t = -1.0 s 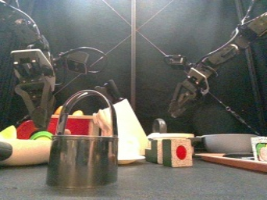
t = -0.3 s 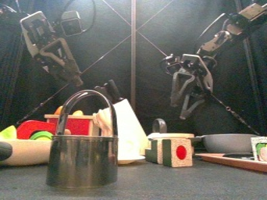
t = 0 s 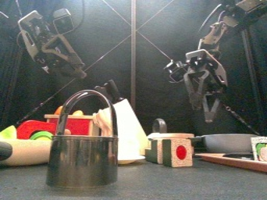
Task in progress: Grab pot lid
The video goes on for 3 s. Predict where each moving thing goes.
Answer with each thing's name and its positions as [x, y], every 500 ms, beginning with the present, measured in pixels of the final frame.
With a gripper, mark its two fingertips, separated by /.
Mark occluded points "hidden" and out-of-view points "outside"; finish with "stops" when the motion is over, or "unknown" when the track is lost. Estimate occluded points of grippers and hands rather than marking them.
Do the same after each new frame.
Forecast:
black pot lid: [251, 155] [251, 155] [251, 155] [251, 155] [252, 155] [250, 149] [246, 141]
left gripper: [85, 77]/[79, 78] [75, 77]/[70, 79] [73, 79]/[68, 81] [71, 81]/[66, 83] [70, 83]/[65, 85] stops
right gripper: [196, 110]/[209, 122] [227, 124]/[243, 130] [247, 145]/[264, 145] [254, 150]/[264, 150] [254, 149]/[260, 149] [252, 143]/[258, 143] [249, 136]/[256, 137]

